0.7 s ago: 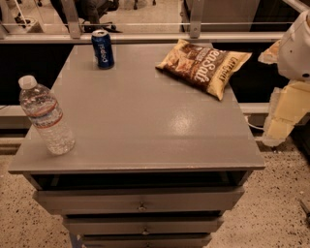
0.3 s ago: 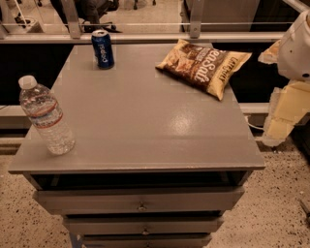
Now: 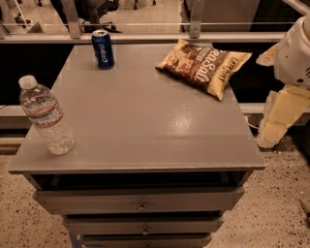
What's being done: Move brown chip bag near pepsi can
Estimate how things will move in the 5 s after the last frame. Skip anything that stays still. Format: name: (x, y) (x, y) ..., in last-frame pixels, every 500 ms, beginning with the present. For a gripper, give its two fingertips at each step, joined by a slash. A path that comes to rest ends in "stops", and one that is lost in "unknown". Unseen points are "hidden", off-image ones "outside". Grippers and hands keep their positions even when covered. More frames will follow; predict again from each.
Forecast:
brown chip bag: (203, 67) (203, 67) (203, 67) (203, 67) (203, 67) (201, 67) (200, 67) (198, 65) (196, 58) (191, 41) (182, 36)
robot gripper with yellow fingers: (265, 145)/(261, 139) (246, 118)/(243, 112) (233, 100)/(231, 94) (223, 89)/(222, 84) (215, 86)/(214, 79) (209, 81)/(209, 73) (203, 77)/(203, 67) (199, 67)/(200, 57) (199, 46)/(200, 40) (195, 28)/(196, 24) (186, 23)/(187, 19)

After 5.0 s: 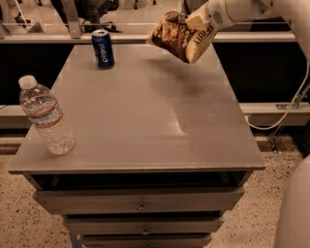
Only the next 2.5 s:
brown chip bag: (182, 36) (166, 38) (154, 41) (147, 43) (146, 46) (149, 58)
robot gripper with yellow fingers: (186, 23)/(187, 19) (170, 26)/(171, 22) (157, 28)/(159, 24) (149, 30)/(151, 26) (147, 31)/(149, 27) (138, 40)/(141, 33)

